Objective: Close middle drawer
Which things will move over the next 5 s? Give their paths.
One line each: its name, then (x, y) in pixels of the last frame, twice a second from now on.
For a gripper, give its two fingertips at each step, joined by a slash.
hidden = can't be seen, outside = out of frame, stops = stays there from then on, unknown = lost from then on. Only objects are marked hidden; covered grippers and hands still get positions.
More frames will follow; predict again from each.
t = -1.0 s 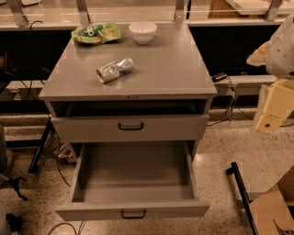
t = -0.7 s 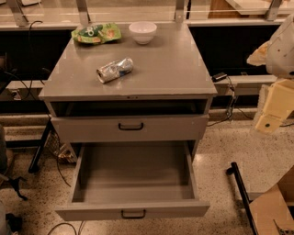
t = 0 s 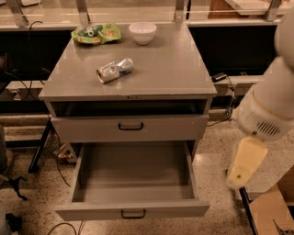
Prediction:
grey drawer with black handle: (133, 181) (133, 181) (133, 181) (133, 181) (133, 181) (133, 181) (133, 181) (133, 181) (133, 181) (133, 174) (133, 174)
robot gripper: (235, 187)/(228, 183) (214, 220)/(207, 215) (213, 232)/(207, 227) outside outside outside outside (177, 233)/(170, 228) (168, 222)/(162, 217) (162, 216)/(156, 211) (164, 215)/(158, 210)

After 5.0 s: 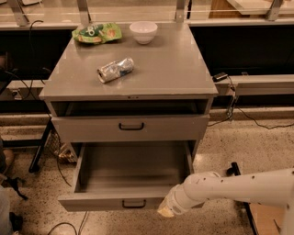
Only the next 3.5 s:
grey drawer with black handle: (133, 174) (134, 168) (134, 163) (133, 157) (133, 152) (133, 149) stops
robot gripper: (164, 215)/(158, 210) (166, 208)/(160, 203) (164, 201)/(159, 196) (159, 194)/(155, 189) (153, 184)/(151, 179) (151, 179)/(149, 174) (155, 179)/(154, 173) (161, 180)/(159, 174)

